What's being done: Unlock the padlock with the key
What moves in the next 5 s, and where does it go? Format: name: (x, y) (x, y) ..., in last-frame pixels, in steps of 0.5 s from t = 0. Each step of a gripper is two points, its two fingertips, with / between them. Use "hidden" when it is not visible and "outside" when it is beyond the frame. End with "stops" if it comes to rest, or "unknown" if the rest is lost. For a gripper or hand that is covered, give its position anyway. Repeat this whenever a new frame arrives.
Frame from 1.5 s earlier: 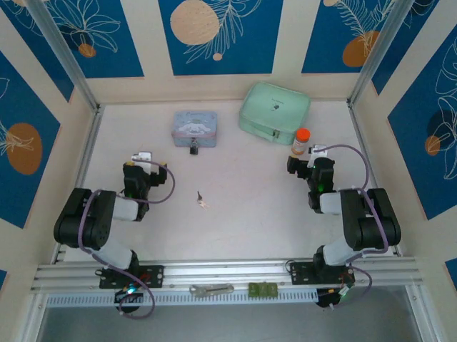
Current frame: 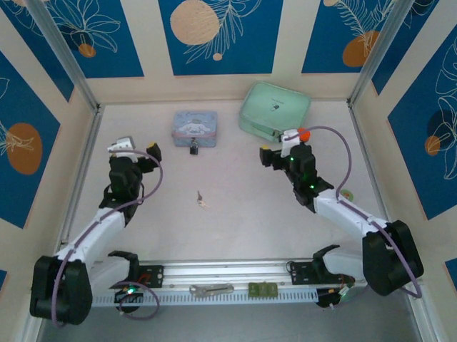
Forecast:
small keys on a ring: (201, 200) (202, 201) (202, 202) (203, 201) (210, 196) (214, 190) (215, 187) (215, 185) (215, 184) (215, 183) (217, 180)
robot's left gripper: (126, 151)/(151, 144) (146, 190)/(164, 178) (149, 193)/(166, 180) (149, 191)/(166, 178) (155, 188)/(170, 176) (183, 181)/(196, 172) (203, 181)/(212, 171) (210, 183)/(216, 171) (208, 177)/(211, 171) (207, 175)/(211, 170) (210, 173)/(212, 171)
robot's right gripper: (267, 147)/(290, 142) (206, 188)/(221, 181) (198, 200)/(211, 195) (201, 201)/(207, 199) (204, 197)/(205, 197) (220, 188)/(220, 188) (220, 186)/(220, 186) (217, 181)/(217, 181) stops

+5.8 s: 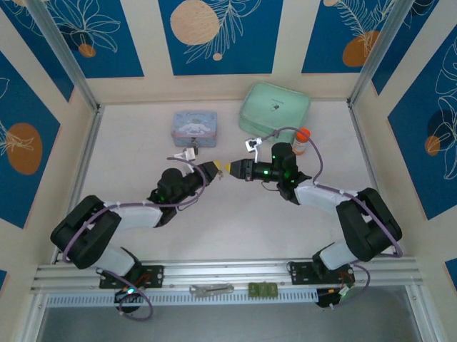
small keys on a ring: (220, 172) (224, 172) (220, 172) (224, 173) (228, 175) (229, 177) (229, 176) (228, 177) (227, 178) stops
black padlock: (193, 148) (193, 148) (193, 148) (193, 148) (193, 148) (193, 148) hidden hidden hidden hidden (204, 153)
blue tin box: (194, 129) (194, 129) (194, 129) (194, 129) (194, 129) (194, 129) (194, 129) (194, 129) (194, 129) (195, 130) (200, 136)
robot's left gripper: (219, 163)/(219, 163) (222, 161)/(222, 161) (221, 160)/(221, 160) (216, 160)/(220, 157) (192, 159)/(200, 153) (184, 158)/(195, 155) (187, 154)/(197, 152) (188, 150)/(197, 148) (191, 149)/(196, 147) (196, 148)/(197, 148) (200, 154)/(201, 153)
robot's right gripper: (225, 167)/(228, 166) (223, 168)/(224, 169) (222, 169)/(222, 169) (225, 171)/(225, 171) (229, 175)/(229, 175) stops

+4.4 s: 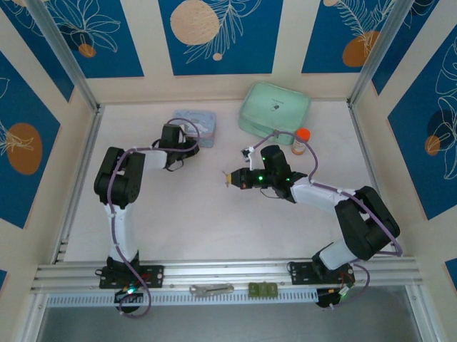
black padlock: hidden hidden (207, 156) (214, 162) stops
blue tin box: (193, 128) (199, 135) (207, 141) (217, 147) stops
robot's left gripper: (195, 148)/(197, 147) (199, 153)/(200, 152) (210, 157)/(211, 156) (218, 163)/(218, 161) stops

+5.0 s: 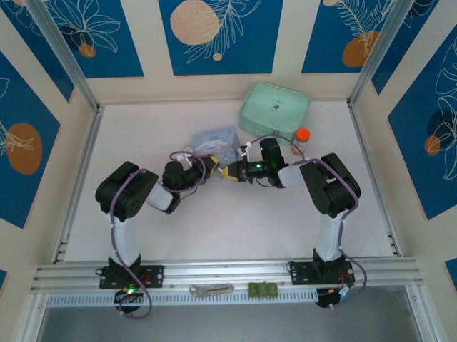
small keys on a ring: (222, 172) (223, 174) (223, 177) (223, 178) (223, 177) (224, 179) (226, 181) (223, 177) (225, 181) (224, 178) (223, 175)
robot's right gripper: (223, 173)/(223, 173) (227, 175)/(227, 175) (227, 178)/(227, 178) (224, 180)/(225, 180) (224, 178)/(224, 178) (226, 181)/(226, 181) (227, 181)/(227, 181) (225, 176)/(225, 176) (227, 181)/(227, 181) (225, 179)/(226, 179) (225, 176)/(225, 176)

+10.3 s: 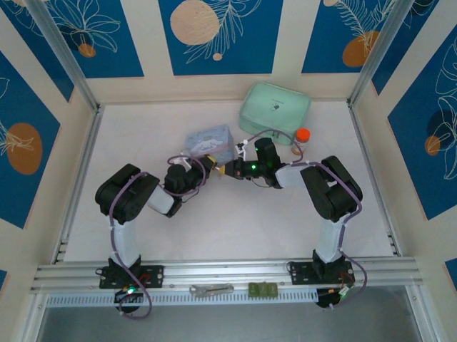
small keys on a ring: (219, 171) (221, 172) (224, 177) (223, 177) (221, 178) (217, 177) (217, 178) (222, 181) stops
black padlock: (212, 163) (214, 165) (218, 168) (216, 169) (215, 170) (211, 168) (210, 170) (213, 173) (212, 173) stops
blue tin box: (210, 146) (212, 148) (218, 152) (212, 155) (210, 156) (204, 154) stops
robot's left gripper: (216, 162)/(216, 161) (217, 164)/(217, 162) (220, 167)/(220, 166) (217, 167)/(218, 166) (216, 168)/(217, 167) (212, 167)/(213, 166) (209, 168)/(210, 166) (213, 171)/(214, 170) stops
robot's right gripper: (221, 170)/(221, 170) (222, 173)/(223, 173) (227, 176)/(227, 176) (226, 177)/(226, 177) (224, 178)/(224, 179) (219, 176)/(219, 176) (217, 176)/(217, 177) (226, 179)/(226, 179) (235, 178)/(235, 178) (227, 179)/(227, 179) (225, 176)/(225, 176)

